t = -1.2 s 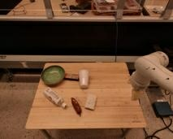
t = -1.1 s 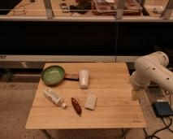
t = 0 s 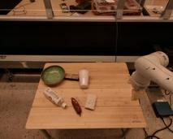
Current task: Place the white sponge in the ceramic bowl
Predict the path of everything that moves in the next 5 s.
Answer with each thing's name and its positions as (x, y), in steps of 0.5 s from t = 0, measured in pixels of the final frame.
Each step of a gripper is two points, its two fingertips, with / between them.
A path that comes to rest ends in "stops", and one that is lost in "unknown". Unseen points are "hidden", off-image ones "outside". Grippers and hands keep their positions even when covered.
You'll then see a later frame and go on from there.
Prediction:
robot's right gripper: (132, 98)/(128, 82) (132, 98)/(128, 82) (132, 98)/(128, 82) (126, 103)/(119, 87) (113, 111)/(100, 98) (110, 109)/(97, 96) (101, 97)/(87, 89) (100, 97)/(85, 91) (97, 96)/(83, 93) (94, 98)/(80, 95) (97, 97)/(84, 94)

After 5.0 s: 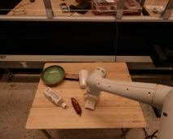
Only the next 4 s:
white sponge: (91, 102) (90, 102) (90, 103) (82, 86) (73, 74) (63, 72) (53, 70) (50, 71) (51, 73)
robot's right gripper: (97, 97)/(84, 94) (96, 99)/(85, 96) (91, 99)/(89, 98) (82, 86)/(81, 85) (73, 64)/(72, 63) (61, 58)/(60, 58) (53, 63)/(52, 62) (54, 72)/(46, 67) (58, 73)/(46, 65)

